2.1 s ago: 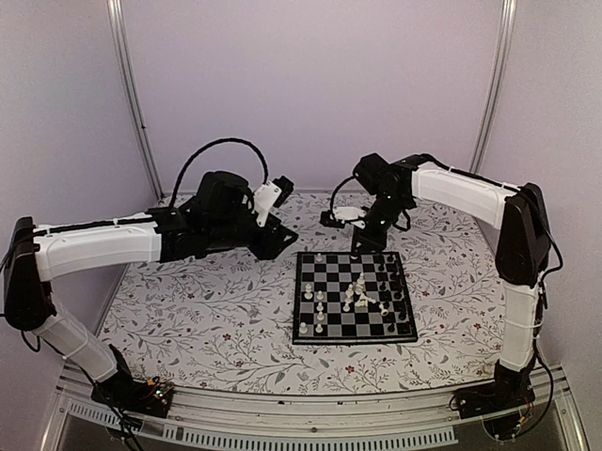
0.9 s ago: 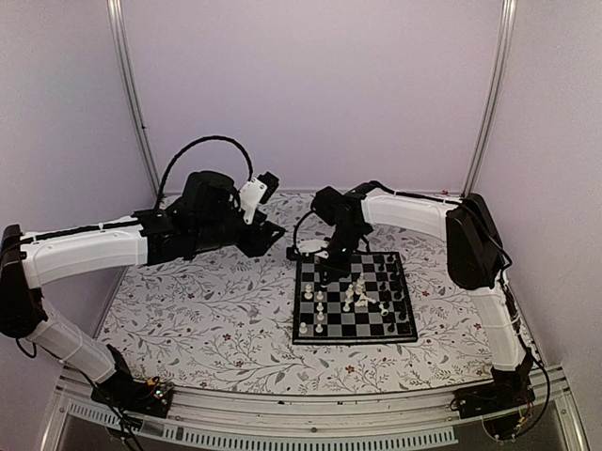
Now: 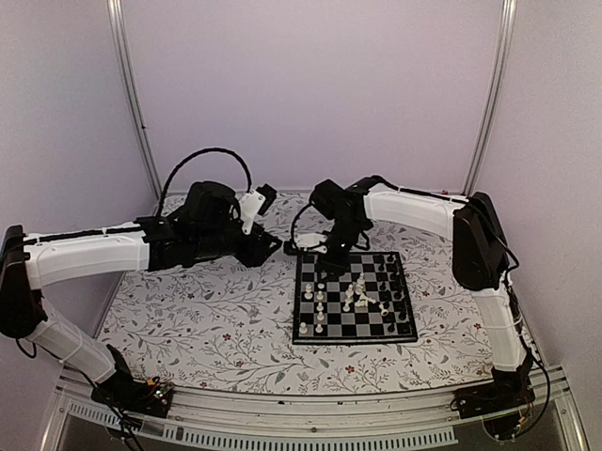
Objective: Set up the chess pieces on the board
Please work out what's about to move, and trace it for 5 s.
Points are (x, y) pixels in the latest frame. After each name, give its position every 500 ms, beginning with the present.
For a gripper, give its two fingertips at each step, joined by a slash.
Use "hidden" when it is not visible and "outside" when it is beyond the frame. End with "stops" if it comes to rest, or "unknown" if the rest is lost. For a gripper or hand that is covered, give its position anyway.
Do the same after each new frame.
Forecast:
white knight: (361, 279) (361, 279) (361, 279) (361, 279) (361, 279) (361, 279) (361, 279) (361, 279) (358, 269) (339, 260) (307, 271)
robot's left gripper: (263, 231)/(281, 244) (286, 253)/(301, 264) (306, 273)/(317, 283) (305, 284)/(312, 292) (304, 282)/(309, 287) (308, 276)/(313, 282) (310, 257)/(320, 267) (309, 243)/(320, 253) (307, 242)/(318, 252) (270, 207)/(283, 214) (258, 203)/(272, 208)
robot's right gripper: (322, 281)/(323, 270) (367, 262)/(370, 252) (373, 266)/(377, 256) (372, 265)/(377, 255) (372, 268)/(376, 258) (372, 270)/(376, 260) (370, 271)/(374, 262) (359, 274)/(362, 266) (360, 276)/(361, 274) (332, 243)/(332, 241) (307, 273)/(308, 270)

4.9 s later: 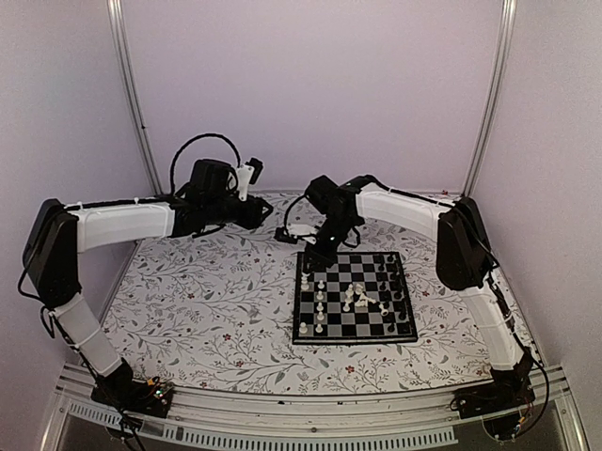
white knight: (359, 288) (359, 288) (359, 288) (360, 288) (360, 288) (359, 287) (334, 285) (313, 297) (306, 316) stops
robot's left gripper: (258, 205)/(272, 210) (258, 202)/(272, 207) (259, 205)/(273, 210) (260, 207)/(274, 212) (268, 210)/(281, 217) (269, 216)/(283, 224) (269, 216)/(283, 223) (264, 212)/(278, 220) stops
robot's right gripper: (307, 271)/(308, 268) (309, 276)/(310, 273) (308, 276)/(311, 267) (339, 269)/(342, 257) (362, 288)/(365, 278) (359, 285)/(360, 282) (350, 263)/(351, 261) (306, 301)/(306, 299) (306, 313)/(306, 311) (306, 318)/(306, 310) (322, 290)/(324, 280)

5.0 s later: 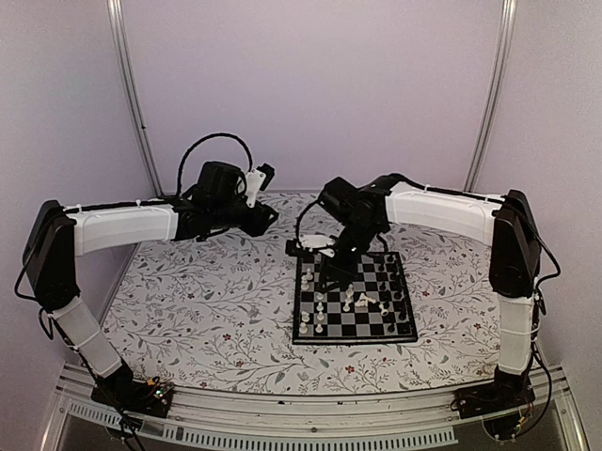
white bishop: (350, 291) (350, 291) (357, 293) (360, 294) (360, 296) (360, 293) (332, 277) (312, 292) (308, 302) stops
robot's right gripper: (322, 290)/(324, 280) (350, 275)/(354, 266) (349, 287)/(353, 279) (351, 290)/(355, 282) (357, 292)/(361, 284) (361, 293)/(362, 290) (334, 259)/(335, 257) (311, 294)/(311, 292) (310, 301)/(310, 299) stops

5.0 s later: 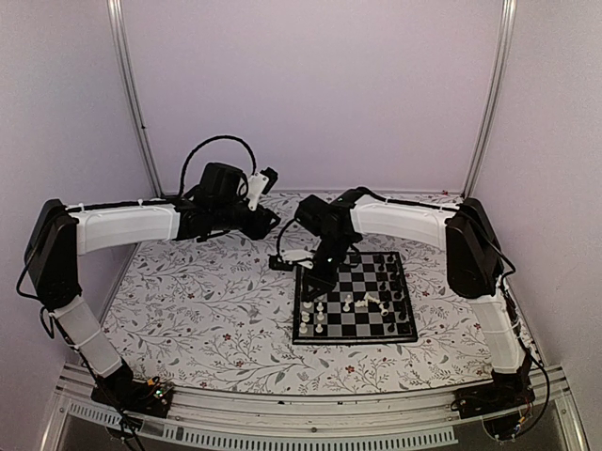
tall white queen: (373, 299) (373, 299) (373, 299) (373, 299) (372, 299) (371, 298) (371, 298) hidden hidden hidden (335, 251)
robot's left gripper: (265, 213)/(279, 221) (265, 212)/(279, 221) (265, 212)/(279, 221) (265, 213)/(279, 222) (265, 213)/(279, 222) (265, 213)/(280, 222) (265, 213)/(280, 222) (279, 207)/(293, 215) (296, 218)/(310, 223) (320, 235)/(329, 235) (331, 246)/(334, 245)
robot's right gripper: (307, 301)/(307, 297) (305, 302)/(306, 298) (302, 299)/(304, 290) (358, 275)/(362, 267) (375, 296)/(379, 288) (372, 301)/(375, 294) (370, 299)/(372, 293) (369, 296)/(371, 291) (355, 273)/(357, 270) (333, 250)/(334, 247) (333, 254)/(333, 250)

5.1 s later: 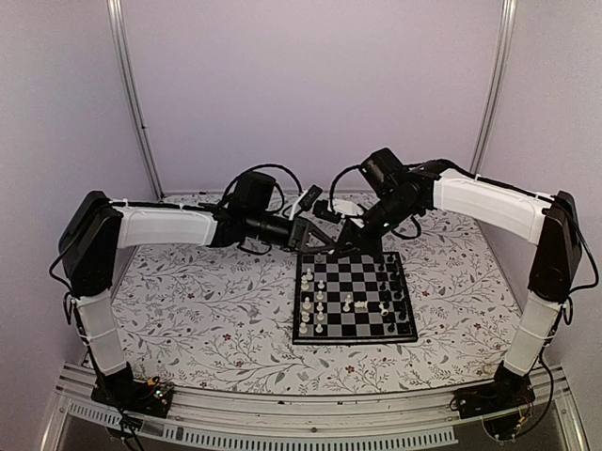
tall white queen: (335, 251) (332, 245) (331, 238) (334, 230) (339, 228) (340, 228) (341, 227) (329, 237) (311, 254) (311, 271) (311, 287)
robot's left gripper: (332, 248)/(335, 247) (330, 247)/(332, 246) (323, 230)/(325, 229) (325, 222)/(327, 222) (332, 223)/(333, 223) (334, 223)/(335, 222) (334, 222)/(336, 221) (299, 189)/(306, 188) (257, 192)/(266, 193) (247, 183)/(256, 183) (247, 183)/(256, 183)
robot's right gripper: (335, 256)/(335, 252) (334, 255)/(337, 241) (359, 226)/(359, 227) (356, 225)/(350, 235) (351, 230)/(347, 239) (349, 229)/(347, 234) (348, 230)/(347, 232) (339, 222)/(339, 223) (320, 252)/(321, 249) (319, 285)/(320, 281) (319, 287)/(320, 284)

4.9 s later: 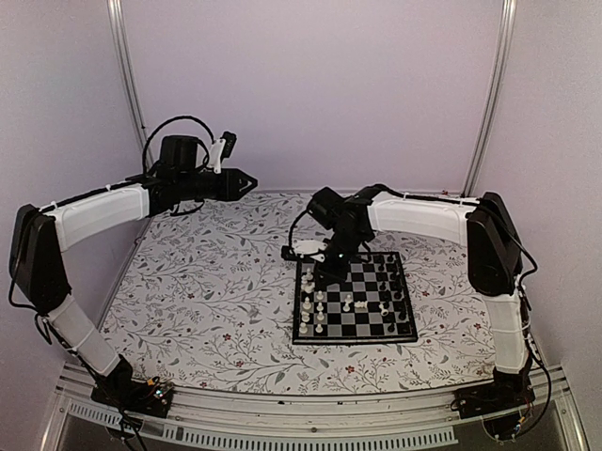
robot's right gripper: (319, 286)/(320, 283) (316, 290)/(317, 286) (316, 293)/(317, 289) (316, 294)/(317, 288) (314, 291)/(315, 286) (313, 287)/(314, 284) (316, 285)/(316, 282) (330, 278)/(332, 270) (326, 286)/(328, 277) (327, 292)/(329, 283) (327, 294)/(329, 288)

